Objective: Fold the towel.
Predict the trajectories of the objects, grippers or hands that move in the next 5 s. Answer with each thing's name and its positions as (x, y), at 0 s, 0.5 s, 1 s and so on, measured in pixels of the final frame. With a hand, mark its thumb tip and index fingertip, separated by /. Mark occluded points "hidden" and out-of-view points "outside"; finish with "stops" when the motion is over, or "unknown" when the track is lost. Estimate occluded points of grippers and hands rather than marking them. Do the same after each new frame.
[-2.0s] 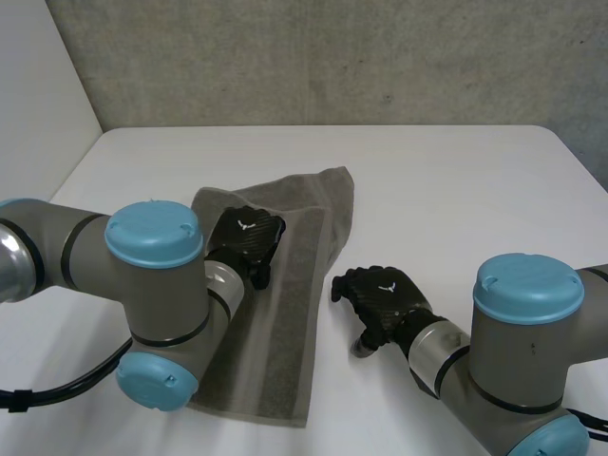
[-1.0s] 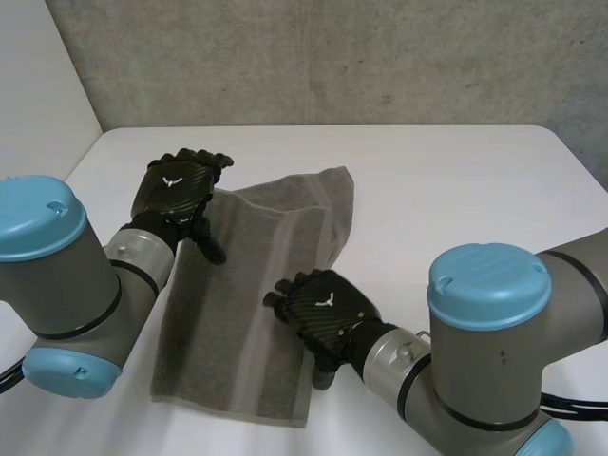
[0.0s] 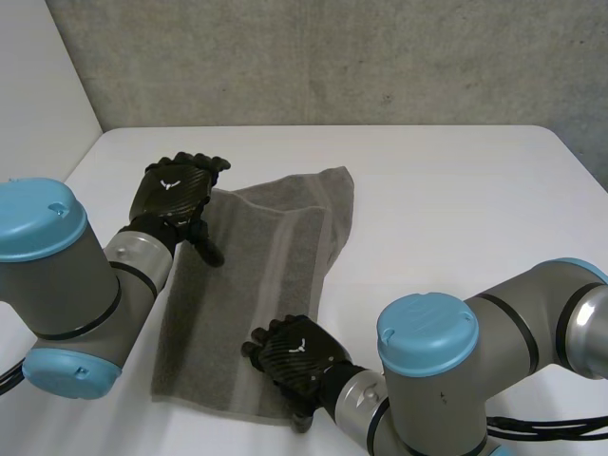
gray towel: (253, 297) (253, 297) (253, 297) (253, 297) (253, 297) (253, 297) (253, 297) (257, 293) (283, 243) (331, 301) (342, 318)
left robot hand: (218, 262)/(227, 165) (218, 263)/(227, 166) (218, 264)/(227, 168) (219, 266)/(228, 169) (219, 268)/(229, 172) (219, 268)/(229, 172) (192, 313)/(207, 218) (177, 329)/(197, 270) (229, 219)/(251, 159) (290, 286)/(319, 186) (237, 294)/(256, 204)
right robot hand: (300, 427)/(245, 351) (300, 408)/(250, 347) (302, 402)/(252, 345) (311, 429)/(248, 356) (297, 412)/(239, 343) (295, 408)/(239, 338) (338, 309)/(295, 233) (324, 293)/(287, 242) (369, 205)/(341, 142) (410, 237)/(379, 165) (402, 314)/(361, 256)

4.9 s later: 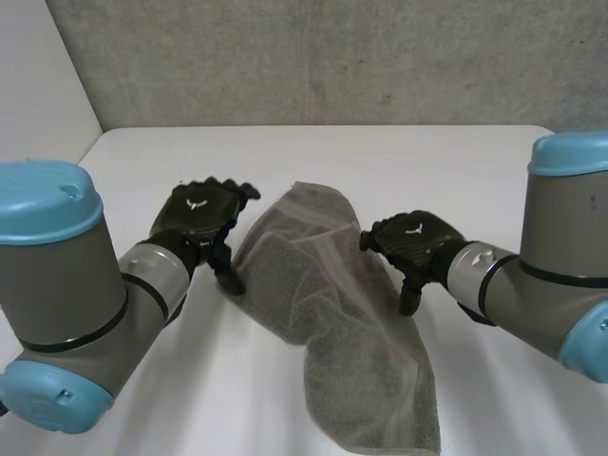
gray towel: (342, 318) (343, 318) (343, 313) (347, 329) (351, 291) (325, 229) (322, 241) (328, 272) (333, 276) (333, 277) (356, 266)
left robot hand: (237, 290)/(257, 195) (234, 311)/(253, 242) (237, 233)/(247, 204) (256, 334)/(283, 279) (253, 234)/(276, 192) (259, 219)/(282, 151) (225, 269)/(254, 190) (181, 326)/(218, 244) (193, 354)/(231, 275) (206, 342)/(237, 283) (199, 298)/(222, 254)
right robot hand: (407, 310)/(364, 245) (382, 332)/(350, 300) (387, 239)/(362, 195) (357, 292)/(310, 230) (378, 190)/(353, 150) (398, 163)/(373, 127) (444, 208)/(419, 171) (499, 263)/(475, 226) (502, 269)/(476, 230) (500, 274)/(474, 234) (506, 252)/(482, 213)

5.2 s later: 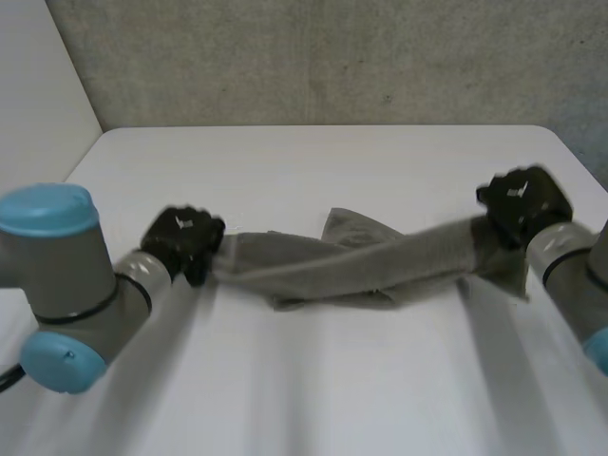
gray towel: (366, 261) (345, 160) (350, 189) (321, 192) (314, 258) (324, 275) (329, 278) (337, 266) (335, 260) (325, 255) (325, 256)
left robot hand: (197, 280)/(217, 242) (100, 67)/(114, 41) (160, 153)/(173, 120) (166, 214)/(179, 180) (138, 288)/(155, 252) (112, 277)/(128, 244) (112, 274)/(129, 238) (112, 257)/(128, 222) (137, 249)/(147, 221) (157, 231)/(157, 184) (159, 242)/(161, 160)
right robot hand: (508, 243)/(485, 205) (580, 59)/(564, 20) (511, 92)/(488, 48) (470, 208)/(442, 168) (485, 305)/(447, 257) (499, 331)/(459, 287) (531, 341)/(502, 306) (552, 279)/(520, 236) (518, 237)/(487, 199) (478, 211)/(448, 168) (497, 217)/(467, 167)

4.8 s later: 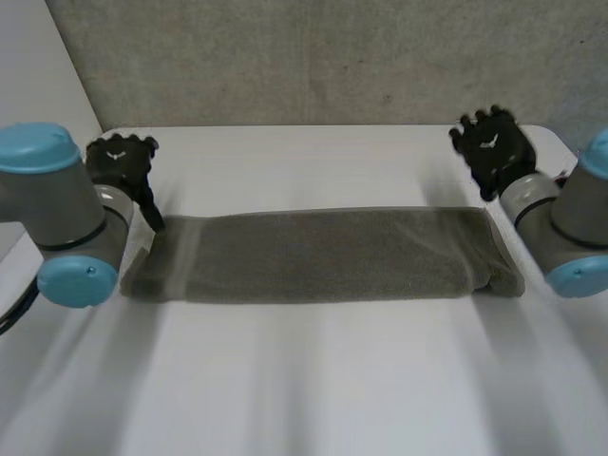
gray towel: (325, 256) (325, 256) (325, 256) (333, 256) (354, 257) (387, 262) (347, 264) (333, 264) (333, 264) (329, 263) (310, 263)
left robot hand: (158, 227)/(155, 144) (162, 264)/(171, 184) (165, 287)/(181, 209) (166, 290)/(182, 211) (164, 291)/(182, 212) (162, 285)/(180, 204) (168, 246)/(180, 156) (197, 236)/(211, 142) (244, 276)/(261, 188) (268, 292)/(282, 204) (218, 238)/(221, 141)
right robot hand: (487, 195)/(454, 135) (511, 251)/(486, 216) (553, 281)/(534, 257) (595, 272)/(579, 244) (596, 267)/(581, 241) (602, 233)/(592, 207) (348, 277)/(310, 239) (313, 276)/(257, 221) (388, 295)/(349, 249) (429, 285)/(404, 245) (319, 286)/(283, 250)

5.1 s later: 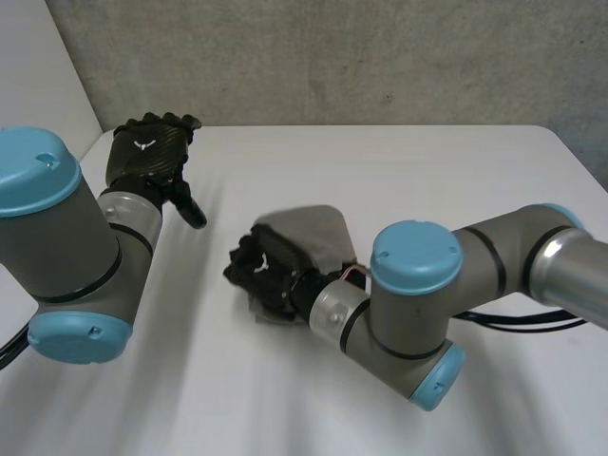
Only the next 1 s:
left robot hand: (199, 222)/(198, 123) (243, 237)/(250, 139) (275, 305)/(287, 222)
right robot hand: (271, 308)/(230, 275) (332, 267)/(295, 185) (356, 288)/(328, 218)

